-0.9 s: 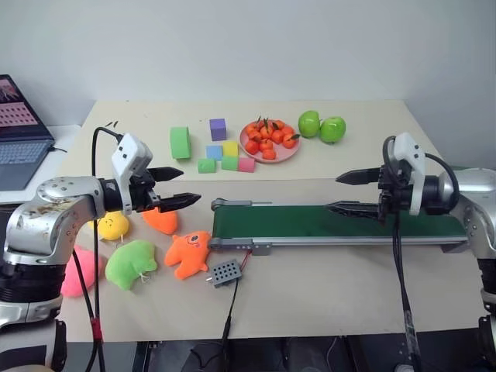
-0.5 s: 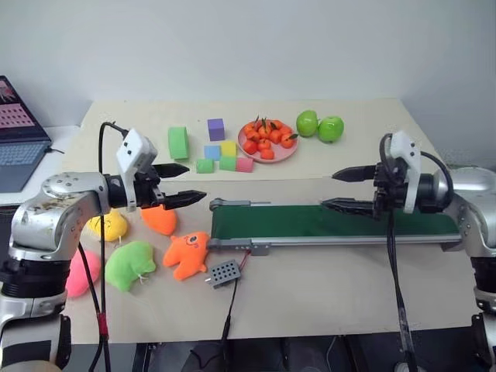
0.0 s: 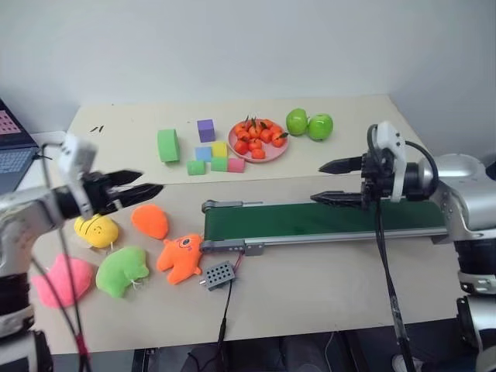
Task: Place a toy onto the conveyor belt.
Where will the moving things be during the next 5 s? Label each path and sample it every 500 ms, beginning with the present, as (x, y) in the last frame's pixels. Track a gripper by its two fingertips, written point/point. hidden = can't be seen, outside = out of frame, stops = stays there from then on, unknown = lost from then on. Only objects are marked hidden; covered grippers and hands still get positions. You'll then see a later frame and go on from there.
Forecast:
pink plush toy: (63, 279) (63, 279) (63, 279) (63, 279) (63, 279) (64, 278) (70, 276) (77, 272) (56, 278) (55, 238) (109, 177)
left gripper: (143, 174)/(164, 186) (58, 198)/(54, 218) (15, 259)/(21, 286) (12, 286)/(29, 311) (35, 294)/(52, 318) (29, 294)/(46, 319) (47, 278)/(62, 305) (68, 268)/(78, 291) (51, 278)/(55, 293) (51, 240)/(54, 252) (106, 179)/(105, 188)
right gripper: (319, 170)/(310, 198) (292, 172)/(293, 200) (284, 181)/(288, 209) (274, 181)/(281, 212) (280, 173)/(288, 205) (280, 168)/(289, 200) (287, 165)/(295, 197) (292, 163)/(300, 195) (290, 165)/(297, 197) (282, 159)/(289, 190) (288, 112)/(294, 145)

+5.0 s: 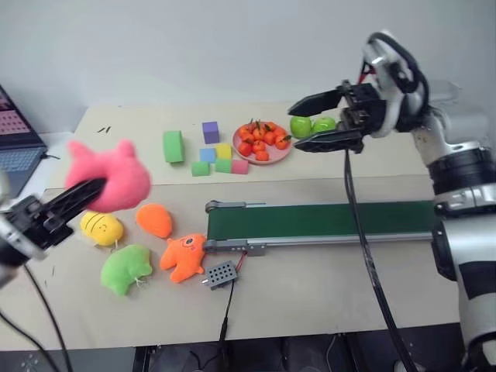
pink plush toy: (109, 177) (177, 145) (217, 147) (221, 166) (224, 185) (225, 205) (232, 213) (243, 214) (280, 215) (324, 212) (359, 209)
left gripper: (106, 179)/(105, 188) (176, 148)/(172, 154) (215, 151)/(208, 144) (218, 165)/(212, 166) (221, 179)/(217, 188) (224, 196)/(219, 209) (228, 187)/(222, 216) (214, 155)/(220, 191) (206, 150)/(217, 189) (209, 159)/(217, 195) (216, 146)/(229, 183)
right gripper: (288, 112)/(294, 145) (322, 104)/(328, 135) (336, 107)/(336, 137) (335, 107)/(334, 138) (333, 108)/(333, 139) (337, 108)/(336, 138) (342, 111)/(339, 141) (345, 119)/(342, 149) (350, 144)/(347, 176) (353, 154)/(350, 188) (351, 152)/(347, 184)

